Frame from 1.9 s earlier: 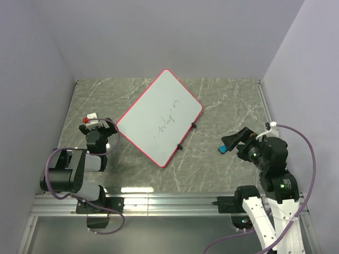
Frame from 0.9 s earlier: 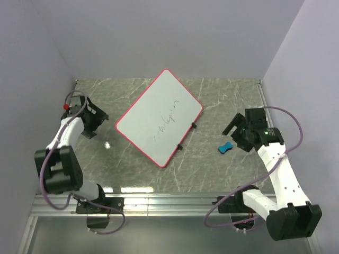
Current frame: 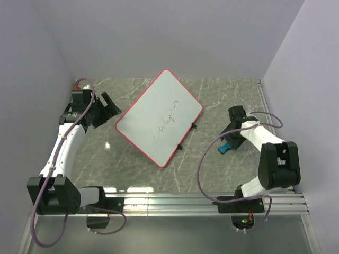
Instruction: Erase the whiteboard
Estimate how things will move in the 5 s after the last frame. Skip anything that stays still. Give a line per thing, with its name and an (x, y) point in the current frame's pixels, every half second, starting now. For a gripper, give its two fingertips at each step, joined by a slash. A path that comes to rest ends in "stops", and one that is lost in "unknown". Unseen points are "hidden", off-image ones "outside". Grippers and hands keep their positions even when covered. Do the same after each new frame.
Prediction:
blue eraser: (225, 148) (226, 149) (226, 149) (226, 149) (225, 149) (221, 148) (219, 148) (219, 148) (220, 148) (216, 135) (183, 114)
robot's left gripper: (106, 120)/(120, 111) (107, 116)/(121, 107) (107, 115)/(121, 106) (107, 122)/(121, 113) (112, 124)/(126, 115) (114, 124)/(128, 116) (113, 124)/(127, 116) (114, 125)/(128, 117) (115, 124)/(130, 117) (125, 118)/(138, 112) (137, 114)/(142, 112)
robot's right gripper: (223, 141)/(231, 147) (224, 144)/(229, 148) (212, 122)/(225, 131) (232, 147)/(237, 151) (232, 155)/(234, 156) (222, 138)/(229, 142) (215, 145)/(226, 151) (216, 148)/(222, 151) (218, 148)/(222, 150) (215, 134)/(219, 136) (180, 113)/(183, 115)

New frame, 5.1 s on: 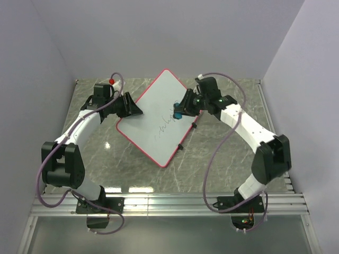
blue eraser: (177, 111) (171, 91) (182, 93) (171, 109) (157, 129) (156, 122) (171, 103) (164, 117) (155, 134) (158, 137) (163, 131)
robot's right gripper: (176, 111)/(179, 112) (169, 91)/(172, 93) (182, 93)/(185, 95) (170, 107)/(173, 110) (154, 131)/(157, 133) (153, 120)/(156, 123) (172, 100)/(174, 103) (161, 121)/(164, 124) (151, 136)/(154, 139) (155, 138)/(158, 139) (162, 129)/(165, 131)

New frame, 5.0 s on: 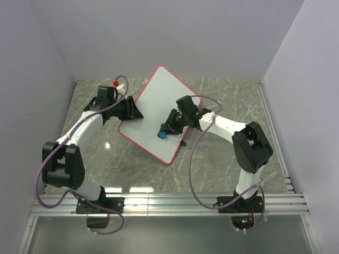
blue eraser: (163, 131) (167, 130) (171, 132) (161, 111) (172, 121) (167, 118) (168, 130) (172, 113) (181, 120) (177, 107) (168, 101)
robot's right gripper: (162, 130)/(165, 132) (166, 130)/(169, 132) (170, 134)/(173, 136) (157, 107)/(160, 110) (181, 131)/(183, 133) (160, 113)/(163, 116) (169, 132)/(172, 135) (169, 109)/(171, 112) (177, 113)/(179, 116) (181, 118)/(183, 120) (166, 94)/(168, 97)

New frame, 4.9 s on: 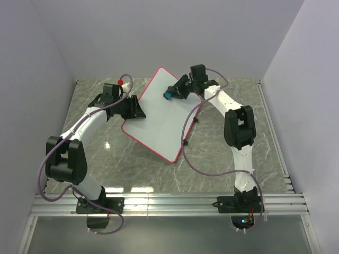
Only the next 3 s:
blue eraser: (168, 93) (165, 124) (208, 114) (213, 143) stops
robot's left gripper: (140, 117)/(146, 116) (141, 117)/(146, 116) (141, 115)/(147, 114) (141, 114)/(147, 113) (126, 99)/(140, 97) (91, 97)/(107, 90) (99, 91)/(114, 85)
robot's right gripper: (167, 93)/(169, 95) (164, 123)/(167, 126) (205, 113)/(208, 115) (210, 138)/(222, 145) (213, 106)/(226, 115) (234, 88)/(248, 98) (232, 83)/(246, 93)

